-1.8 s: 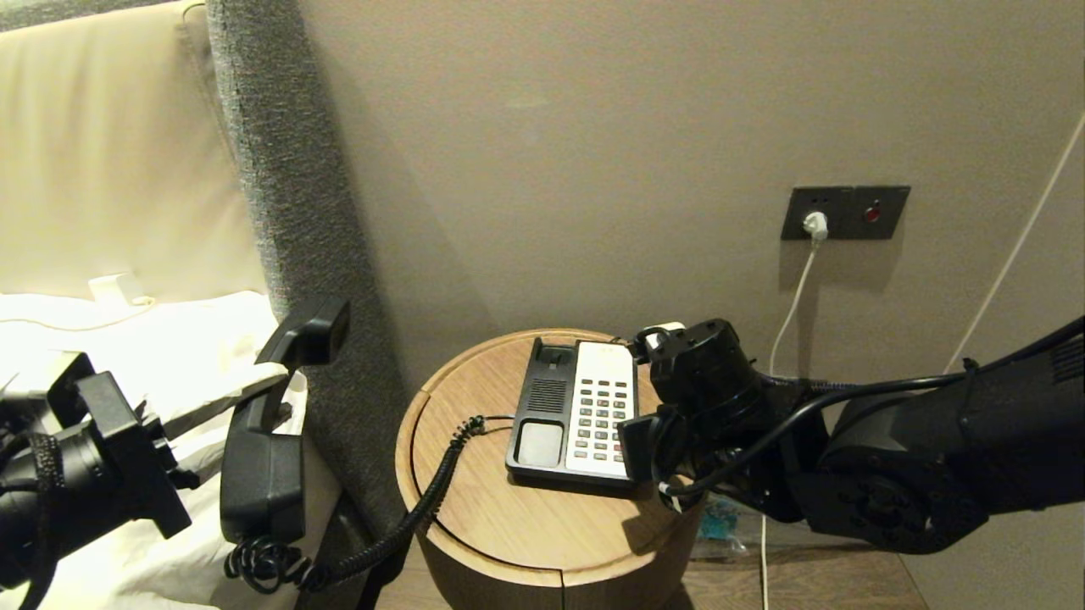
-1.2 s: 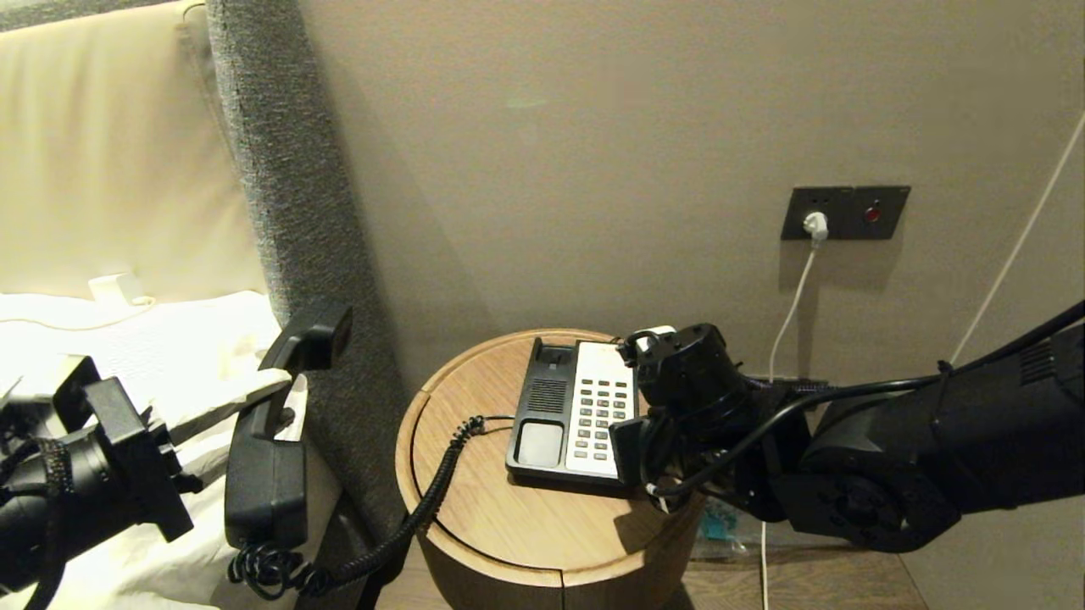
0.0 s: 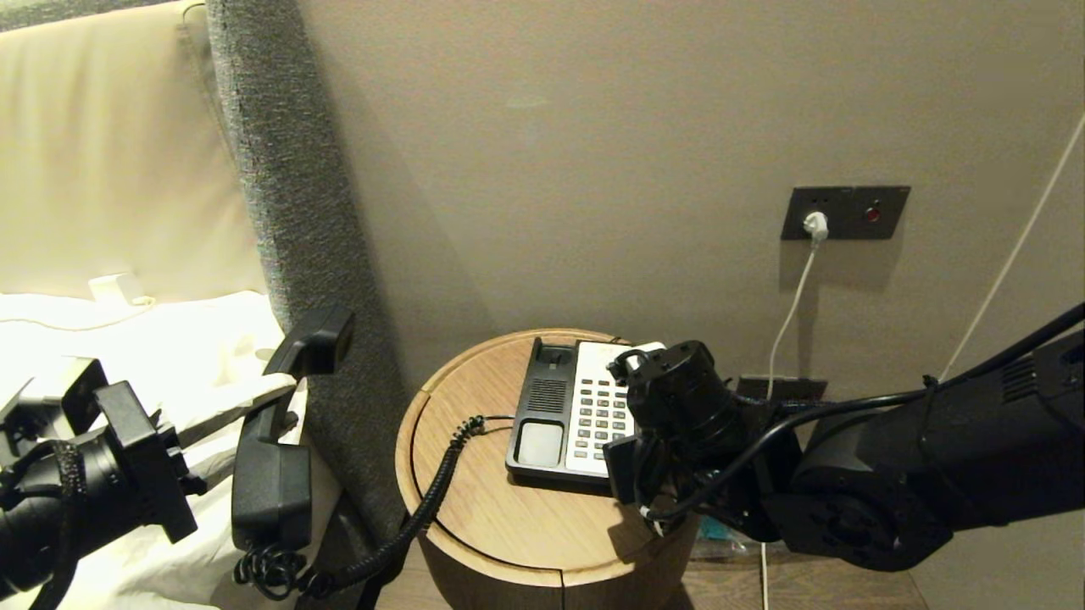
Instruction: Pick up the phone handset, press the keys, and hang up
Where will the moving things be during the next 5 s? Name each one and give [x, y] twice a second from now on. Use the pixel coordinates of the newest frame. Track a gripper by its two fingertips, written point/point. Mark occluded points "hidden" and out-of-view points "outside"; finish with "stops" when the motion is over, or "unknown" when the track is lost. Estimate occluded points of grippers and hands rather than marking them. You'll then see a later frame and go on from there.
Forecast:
black phone handset: [287, 434] [287, 434] [287, 434] [287, 436] [287, 437] [289, 439] [290, 439] [291, 439] [294, 437] [292, 434] [309, 448]
robot's right gripper: [623, 432]/[625, 431] [622, 435]/[624, 435] [627, 439]/[628, 439] [628, 440]/[630, 439] [625, 437]/[627, 437] [626, 439]/[628, 439] [622, 437]/[624, 436] [623, 441]/[625, 440] [627, 450]/[629, 450] [619, 430]/[621, 429] [634, 392]/[636, 392]

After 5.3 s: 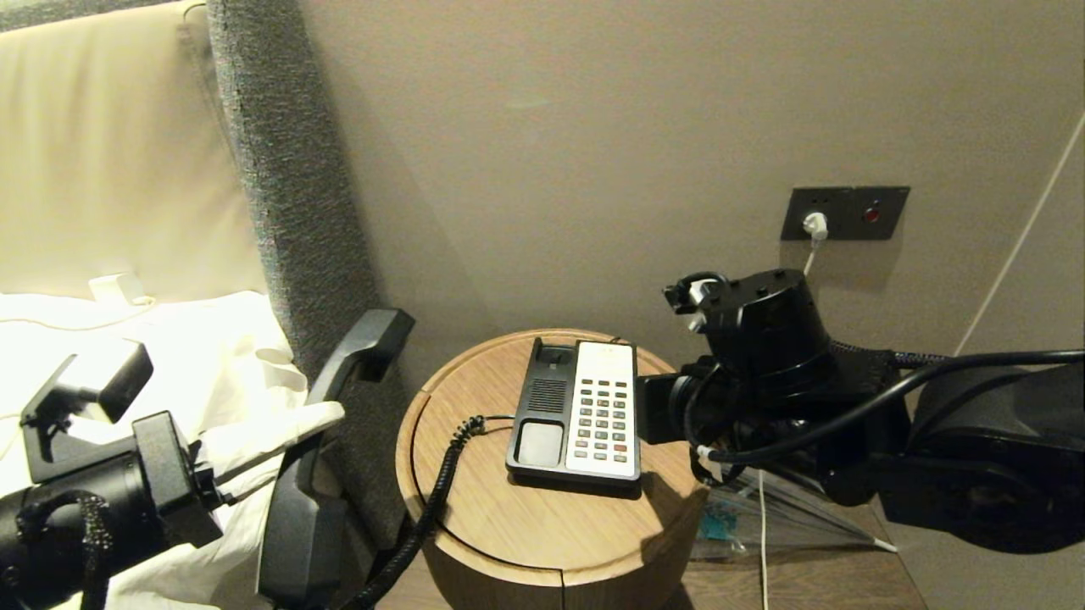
black phone handset: [327, 463] [425, 412] [476, 374] [519, 381] [537, 391] stops
robot's left gripper: [333, 431]/[336, 411] [432, 382]/[456, 375] [467, 343]/[496, 343] [517, 361]/[547, 361] [525, 361]/[554, 361] [528, 371]/[557, 371] [532, 375]/[559, 375] [525, 369]/[571, 370] [502, 356]/[559, 354] [458, 372]/[462, 370] [236, 484]/[238, 483]
robot's right gripper: [644, 373]/[646, 373] [687, 299]/[688, 299] [721, 275]/[723, 276] [742, 273]/[744, 274] [748, 279]/[749, 280] [746, 282]/[748, 283] [746, 283]/[747, 283] [744, 285]/[746, 286] [738, 296]/[740, 296] [695, 311]/[697, 311] [661, 370]/[663, 370]

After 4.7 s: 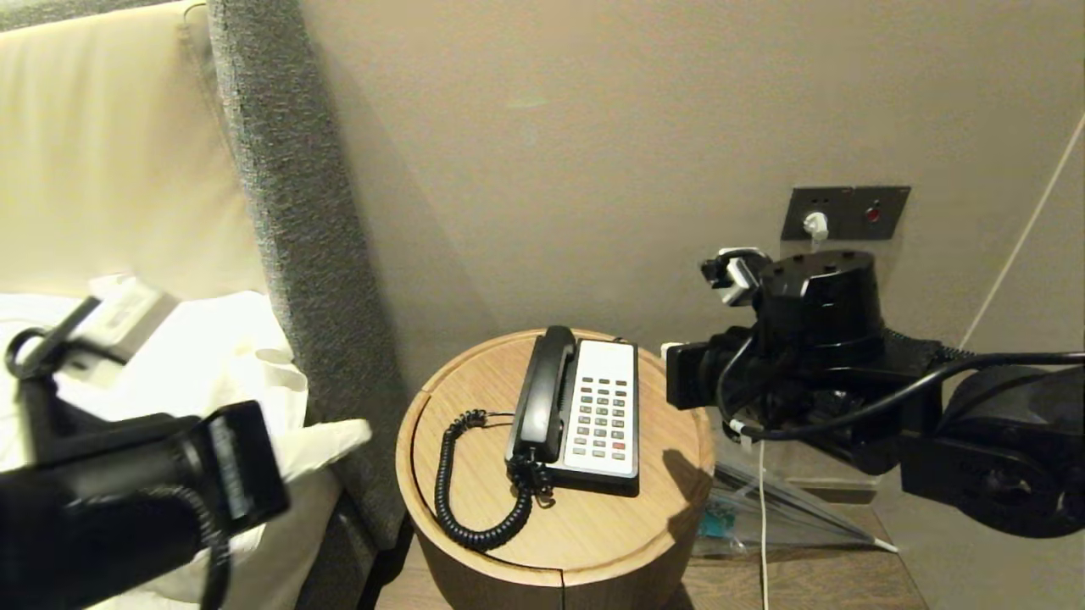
robot's left gripper: [363, 429]/[366, 427] [185, 527]/[186, 525] [158, 545]/[157, 544] [162, 555]/[162, 553] [161, 566]/[161, 565] [165, 576]/[164, 575] [169, 582]/[169, 581] [173, 586]/[173, 585] stops
robot's right gripper: [669, 336]/[671, 336] [654, 380]/[655, 379] [630, 392]/[632, 392] [631, 415]/[633, 415] [627, 425]/[629, 424] [625, 428]/[627, 427] [620, 438]/[622, 438] stops

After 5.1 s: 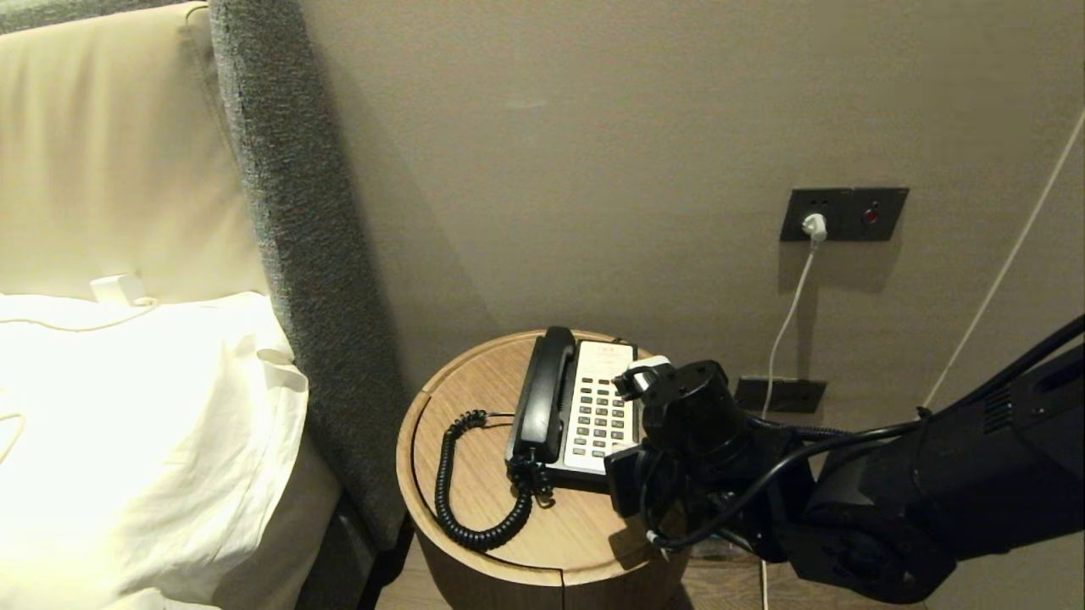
robot's left gripper: [177, 592]/[177, 591] [178, 596]/[178, 595] [160, 605]/[159, 604] [91, 544]/[91, 541] outside outside outside outside stops
robot's right gripper: [620, 445]/[622, 444] [620, 439]/[621, 438] [626, 405]/[628, 404] [622, 359]/[624, 358] [626, 328]/[627, 328] [640, 325]/[642, 325] [662, 326]/[664, 326] [691, 332]/[693, 332] [861, 340]/[863, 340] outside outside

